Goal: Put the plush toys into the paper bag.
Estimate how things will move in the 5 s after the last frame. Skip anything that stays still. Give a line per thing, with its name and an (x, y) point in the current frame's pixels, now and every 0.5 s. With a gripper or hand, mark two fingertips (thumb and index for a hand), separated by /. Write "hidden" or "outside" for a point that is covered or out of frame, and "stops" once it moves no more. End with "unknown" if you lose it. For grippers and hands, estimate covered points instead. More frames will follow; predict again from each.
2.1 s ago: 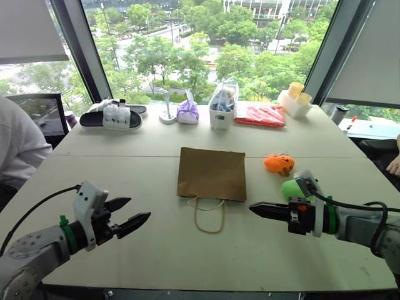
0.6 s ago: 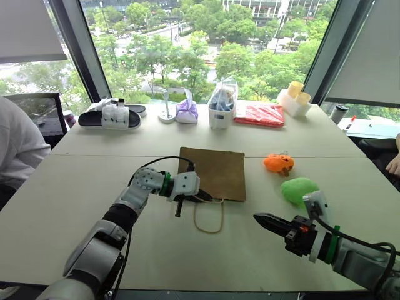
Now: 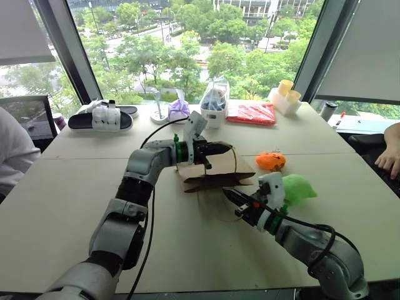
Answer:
brown paper bag: (214, 169) (217, 173) (215, 174) (213, 174) (217, 177) (218, 180) (219, 178) (218, 177) (218, 176) (220, 176) (221, 174)
green plush toy: (293, 188) (293, 188) (293, 188) (293, 188) (293, 188) (293, 188) (296, 186) (272, 181) (239, 181) (230, 180) (219, 179)
left gripper: (233, 148)/(231, 146) (238, 144)/(237, 142) (237, 129)/(235, 127) (232, 124)/(231, 122) (237, 132)/(236, 130) (237, 138)/(236, 136) (236, 136)/(235, 134) (238, 131)/(237, 129) (243, 127)/(242, 125) (242, 126)/(241, 124) (231, 126)/(230, 125)
right gripper: (223, 189)/(224, 188) (211, 184)/(212, 182) (215, 186)/(217, 184) (220, 189)/(222, 187) (254, 182)/(266, 179) (281, 182)/(301, 177) (285, 186)/(298, 179) (265, 182)/(273, 177) (232, 182)/(239, 176) (231, 177)/(243, 167) (265, 147)/(284, 139)

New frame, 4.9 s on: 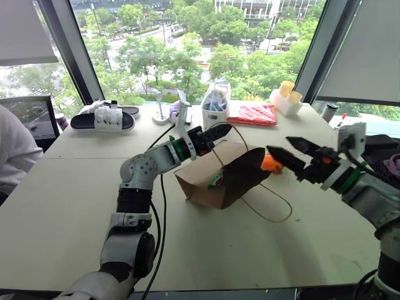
orange plush toy: (270, 161) (268, 161) (267, 159) (296, 125) (285, 152) (280, 168) (296, 151) (284, 157) (281, 181) (264, 183) (248, 186)
left gripper: (232, 126)/(231, 124) (229, 127)/(227, 126) (227, 127)/(226, 125) (231, 124)/(230, 122) (235, 121)/(234, 119) (237, 119)/(236, 117) (235, 119)/(234, 117) (238, 122)/(237, 120) (238, 121)/(237, 119) stops
right gripper: (266, 146)/(286, 137) (262, 150)/(279, 148) (261, 161)/(271, 156) (289, 127)/(298, 122) (281, 156)/(288, 149) (277, 172)/(283, 165) (289, 154)/(296, 148) (279, 159)/(286, 154) (276, 184)/(283, 178) (259, 183)/(265, 176) (242, 181)/(247, 174)

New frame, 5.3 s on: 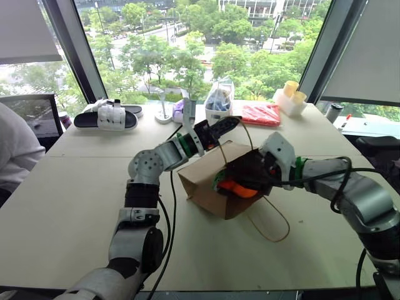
brown paper bag: (225, 179) (224, 176) (223, 174) (238, 170) (242, 170) (242, 170) (241, 170) (243, 170) (246, 172) (250, 168) (252, 172)
green plush toy: (222, 181) (218, 177) (216, 176) (227, 178) (231, 179) (231, 179) (230, 179) (231, 179) (234, 180) (238, 177) (238, 181)
orange plush toy: (238, 187) (235, 184) (234, 182) (242, 167) (243, 163) (242, 163) (241, 162) (242, 163) (246, 166) (252, 163) (255, 171)
left gripper: (241, 118)/(240, 116) (236, 116)/(235, 115) (233, 115)/(231, 113) (238, 108)/(237, 106) (233, 115)/(232, 113) (223, 116)/(222, 115) (214, 154)/(205, 146) (222, 181)/(208, 167) (227, 183)/(219, 174) (228, 175)/(226, 172) (227, 174)/(226, 172)
right gripper: (231, 181)/(236, 173) (253, 190)/(259, 184) (268, 209)/(271, 208) (286, 161)/(288, 159) (282, 147)/(284, 145) (275, 163)/(277, 162) (245, 174)/(247, 172) (227, 178)/(229, 176) (229, 176)/(231, 174) (243, 185)/(244, 183) (259, 201)/(261, 200)
human hand: outside outside (374, 107)/(369, 113) (349, 126)/(344, 130) (340, 129)/(336, 131) (334, 125)/(332, 127) (359, 113)/(354, 113) outside outside outside outside

